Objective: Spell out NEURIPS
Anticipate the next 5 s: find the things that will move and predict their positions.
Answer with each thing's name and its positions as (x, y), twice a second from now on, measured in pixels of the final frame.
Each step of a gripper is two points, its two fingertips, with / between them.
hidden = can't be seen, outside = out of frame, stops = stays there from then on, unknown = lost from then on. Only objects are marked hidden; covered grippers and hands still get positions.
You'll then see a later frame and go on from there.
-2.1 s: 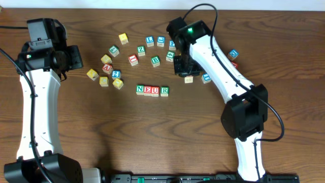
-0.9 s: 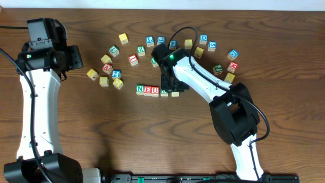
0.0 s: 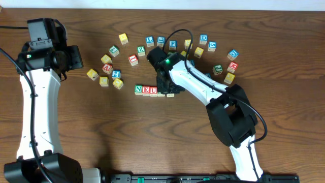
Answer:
robot's right gripper: (168, 91)/(173, 90) (167, 92)/(175, 91) (168, 92)/(174, 91) (167, 92)/(175, 91) (167, 91)/(176, 91) (173, 88)/(178, 88) (166, 89)/(182, 87) (166, 87)/(179, 85) (174, 77)/(186, 76) (185, 83)/(195, 83) (182, 87)/(191, 87)

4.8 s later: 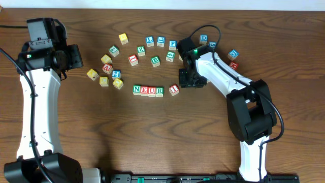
red I block: (174, 90) (173, 90) (169, 92) stops
robot's left gripper: (62, 60)/(77, 57) (62, 60)/(77, 57) (62, 60)/(77, 57) (62, 60)/(77, 57) (62, 60)/(77, 57) (62, 60)/(77, 57) (62, 60)/(78, 56) (61, 61)/(79, 56) (61, 61)/(82, 54) (63, 58)/(84, 52) (63, 58)/(85, 52)
robot's right gripper: (185, 85)/(194, 85) (180, 89)/(188, 89) (174, 93)/(183, 92) (173, 92)/(182, 93) (173, 90)/(182, 90) (172, 67)/(185, 66) (170, 57)/(183, 56) (168, 53)/(182, 51) (175, 34)/(190, 33) (168, 27)/(181, 26) (166, 35)/(178, 34)

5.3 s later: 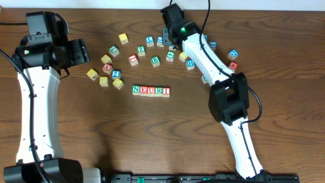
blue P block: (173, 45) hidden hidden hidden hidden hidden hidden (181, 88) (181, 89) (180, 91) (179, 92)
robot's right gripper: (167, 36)/(179, 36) (169, 41)/(178, 41) (171, 42)/(177, 42) (171, 43)/(177, 43) (173, 40)/(178, 41) (188, 29)/(192, 29) (190, 55)/(195, 55) (181, 81)/(186, 81) (179, 87)/(184, 87) (176, 87)/(181, 87) (175, 88)/(181, 88)

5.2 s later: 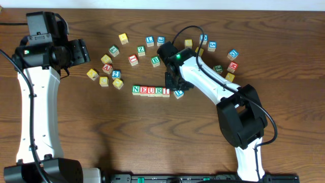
blue P block: (179, 93) (179, 93) (178, 93) (177, 95) (176, 95) (174, 95) (173, 96) hidden hidden hidden hidden
robot's right gripper: (175, 88)/(181, 88) (185, 80)/(189, 80) (188, 92)/(191, 92) (184, 97)/(187, 97) (183, 98)/(186, 97) (179, 99)/(181, 99) (184, 99)/(184, 99) (176, 103)/(176, 103) (172, 104)/(172, 104) (174, 101)/(174, 101) (174, 99)/(174, 99)

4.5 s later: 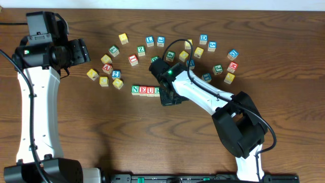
robot's right gripper: (174, 101)/(174, 101) (174, 99)/(174, 99) (173, 98)/(173, 98) (177, 64)/(180, 64) (199, 55)/(202, 55) (184, 81)/(184, 80) (183, 87)/(184, 87) (182, 89)/(183, 89) (179, 91)/(181, 91) stops

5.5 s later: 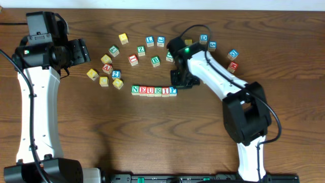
robot's left gripper: (63, 58)/(85, 52) (63, 58)/(85, 52) (62, 56)/(84, 50) (56, 49)/(79, 42) (52, 46)/(77, 39) (52, 46)/(77, 39) (52, 46)/(77, 39) (55, 45)/(79, 38) (60, 45)/(81, 39) (60, 44)/(81, 38) (63, 37)/(83, 32)
robot's right gripper: (182, 87)/(183, 87) (192, 70)/(195, 70) (193, 63)/(206, 64) (203, 46)/(219, 48) (210, 47)/(227, 49) (210, 46)/(227, 49) (209, 46)/(227, 49) (207, 43)/(225, 46) stops

